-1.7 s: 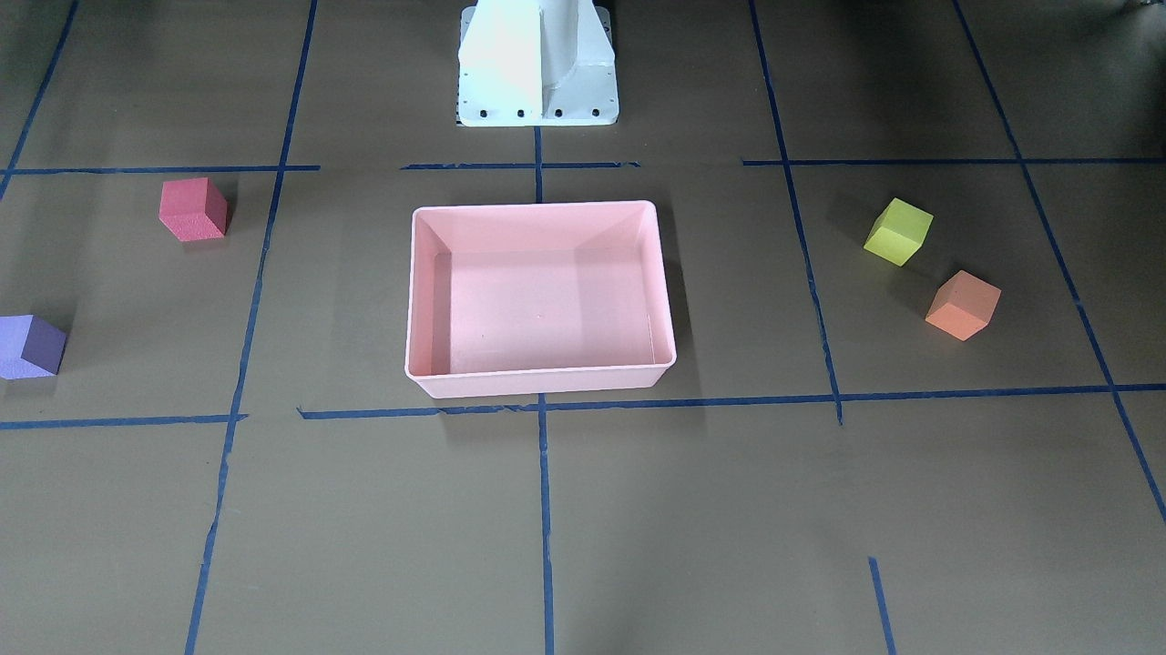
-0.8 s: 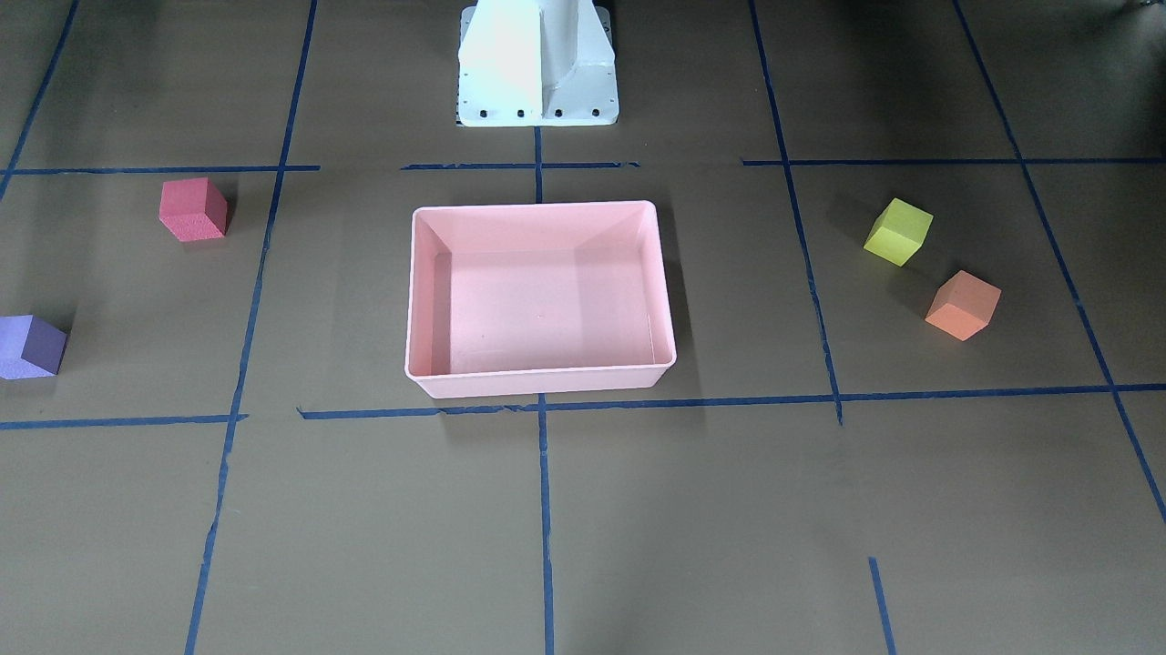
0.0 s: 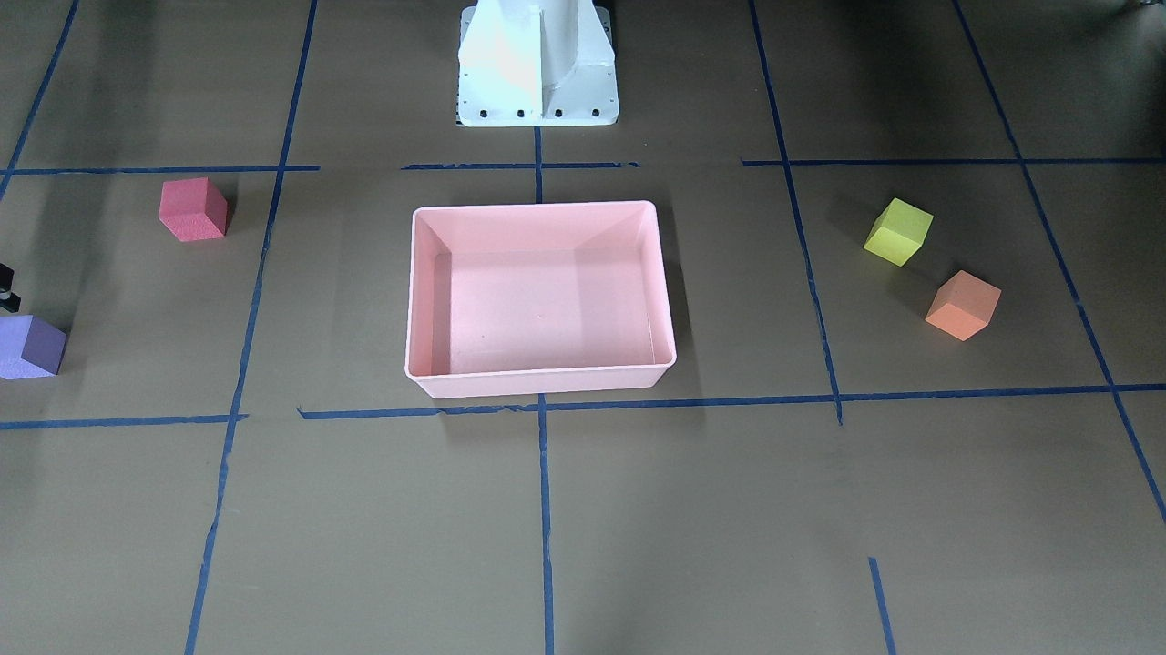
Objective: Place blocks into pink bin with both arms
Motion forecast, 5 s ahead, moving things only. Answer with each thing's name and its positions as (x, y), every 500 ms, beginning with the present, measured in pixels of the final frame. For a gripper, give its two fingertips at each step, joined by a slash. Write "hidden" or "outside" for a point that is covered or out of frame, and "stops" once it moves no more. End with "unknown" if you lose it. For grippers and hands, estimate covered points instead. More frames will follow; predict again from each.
purple block: (29, 346) (30, 350) (31, 354) (77, 356) (236, 352) (354, 331) (445, 298) (485, 284) stops
robot's left gripper: outside/(1164, 155) outside/(1164, 155) outside/(1164, 154) outside/(1164, 154) outside/(1164, 155) outside/(1164, 156) outside/(1164, 156) outside (1156, 301)/(1084, 272) (1028, 314)/(970, 282) (994, 319)/(940, 289)
robot's right gripper: (17, 308)/outside (41, 321)/outside (54, 339)/outside (78, 348)/(32, 359) (257, 351)/(215, 360) (433, 297)/(388, 299) (523, 247)/(469, 244) (529, 243)/(459, 240) (458, 265)/(385, 266) (397, 266)/(322, 271) (387, 268)/(312, 272)

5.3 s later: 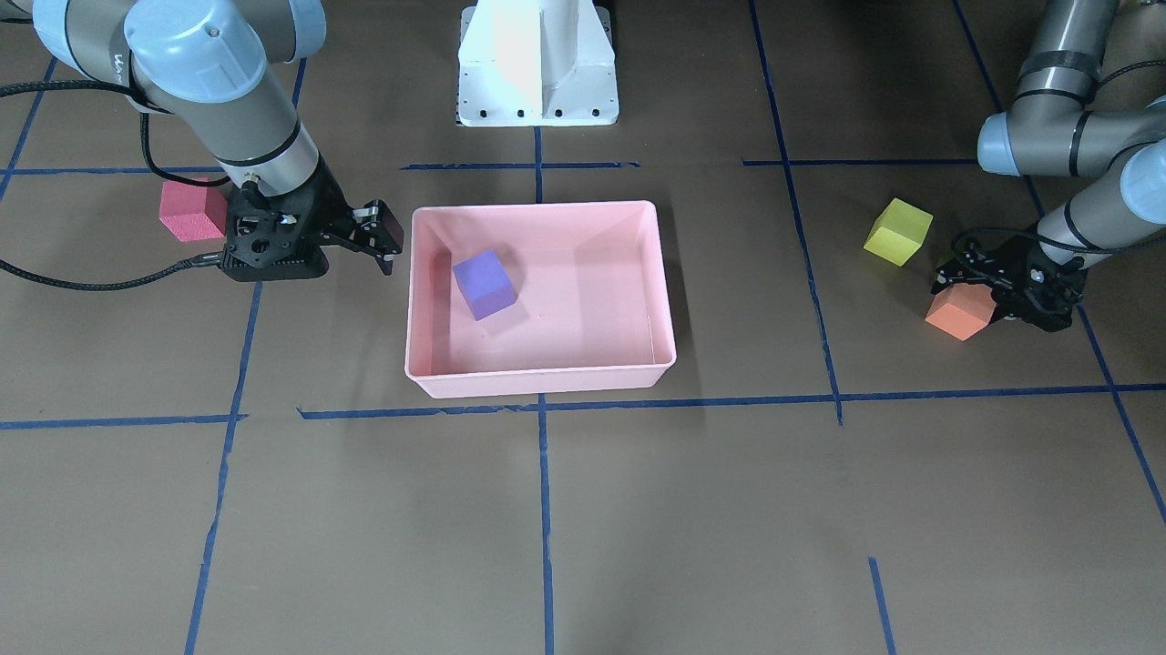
red block: (193, 209) (193, 209) (193, 209) (193, 209) (193, 209) (193, 209) (193, 209) (197, 209) (202, 209) (278, 216) (366, 224)
orange block: (964, 304) (941, 318) (859, 311) (777, 304) (696, 283) (615, 262) (622, 255) stops
robot's left gripper: (988, 323)/(934, 293) (954, 331)/(922, 314) (895, 347)/(859, 330) (789, 321)/(753, 308) (674, 271)/(633, 262) (639, 247)/(572, 237) (638, 246)/(570, 236) (638, 246)/(570, 236) (639, 246)/(571, 235) (659, 242)/(592, 227) (736, 246)/(672, 222)
robot's right gripper: (386, 268)/(311, 272) (379, 271)/(303, 276) (343, 277)/(265, 285) (252, 251)/(172, 266) (198, 231)/(122, 249) (205, 226)/(134, 238) (215, 213)/(148, 221) (218, 201)/(154, 208) (225, 201)/(182, 207) (278, 199)/(237, 207) (374, 206)/(328, 211)

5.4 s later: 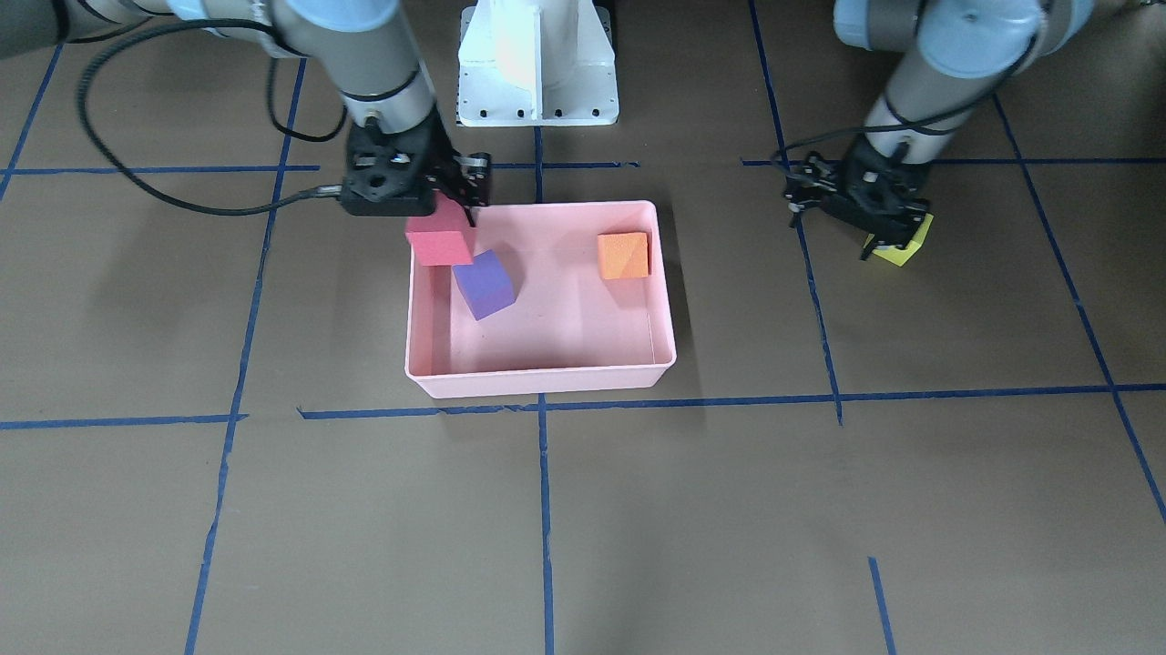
red block: (441, 231) (505, 253) (570, 274) stops
yellow block: (898, 231) (898, 231) (898, 231) (898, 231) (897, 231) (896, 231) (880, 237) (861, 244) (777, 245) (658, 249) (632, 296)
robot's left gripper: (853, 260)/(788, 231) (941, 253)/(876, 224) (973, 234)/(910, 211) (941, 230)/(883, 209) (925, 235)/(869, 214) (921, 247)/(867, 227) (905, 249)/(869, 235) (893, 265)/(855, 252) (802, 254)/(757, 245) (662, 252)/(611, 250) (723, 251)/(649, 245)
robot's right gripper: (469, 219)/(422, 219) (573, 229)/(522, 226) (591, 226)/(522, 222) (565, 221)/(497, 218) (547, 210)/(479, 208) (536, 214)/(468, 212) (473, 242)/(400, 243) (318, 265)/(239, 275) (119, 244)/(32, 264) outside outside

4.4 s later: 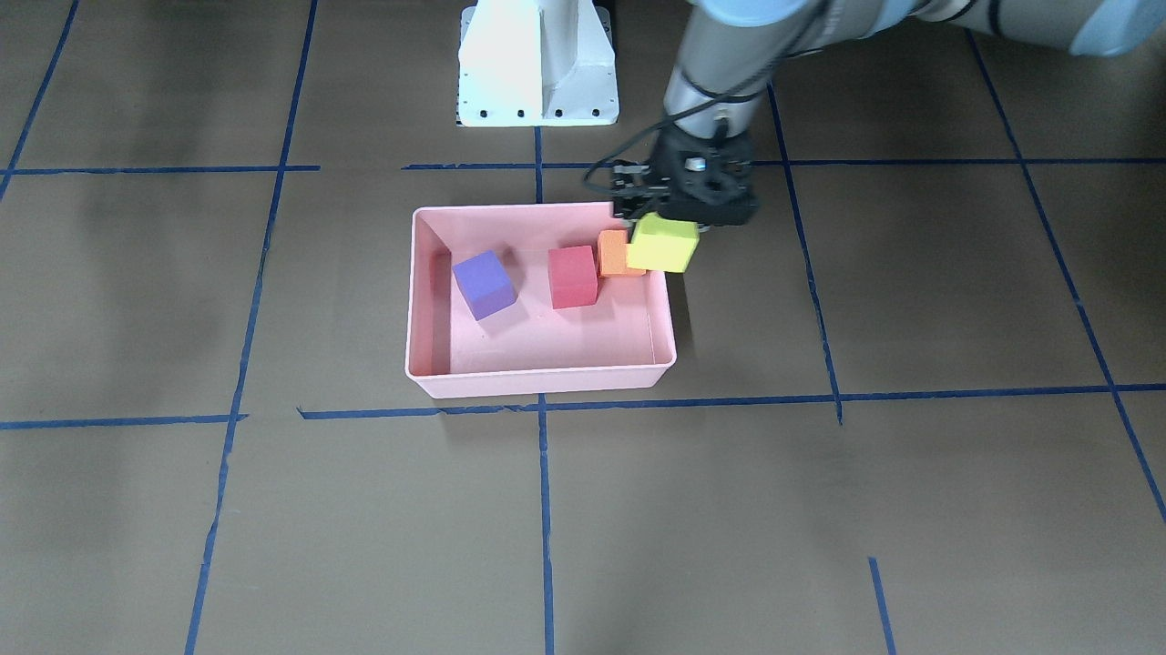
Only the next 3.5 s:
yellow block: (663, 240) (637, 287) (619, 320) stops
robot's left gripper: (681, 250)/(632, 246) (698, 250)/(625, 247) (878, 261)/(801, 245) (1136, 256)/(1054, 234) outside outside stops

